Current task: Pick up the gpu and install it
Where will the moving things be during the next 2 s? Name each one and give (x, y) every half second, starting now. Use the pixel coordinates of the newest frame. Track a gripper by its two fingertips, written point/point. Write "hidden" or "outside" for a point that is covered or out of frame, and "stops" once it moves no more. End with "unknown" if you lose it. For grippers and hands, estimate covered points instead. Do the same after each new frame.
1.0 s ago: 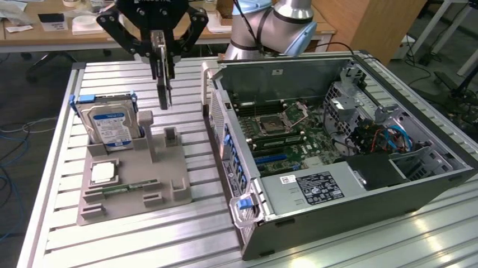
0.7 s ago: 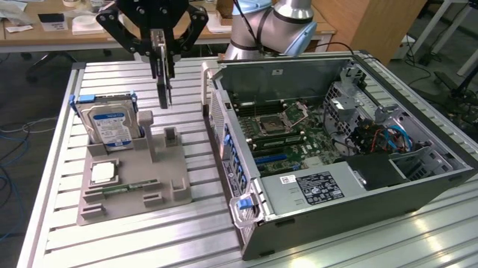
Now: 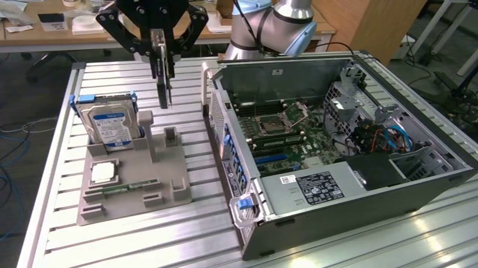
graphics card: (162, 69) (163, 69) (166, 69) (172, 68) (176, 68)
black robot gripper: (156, 77)/(171, 77) (157, 77)/(172, 77) (160, 77)/(175, 76) (165, 77)/(180, 76) (168, 77)/(182, 76)

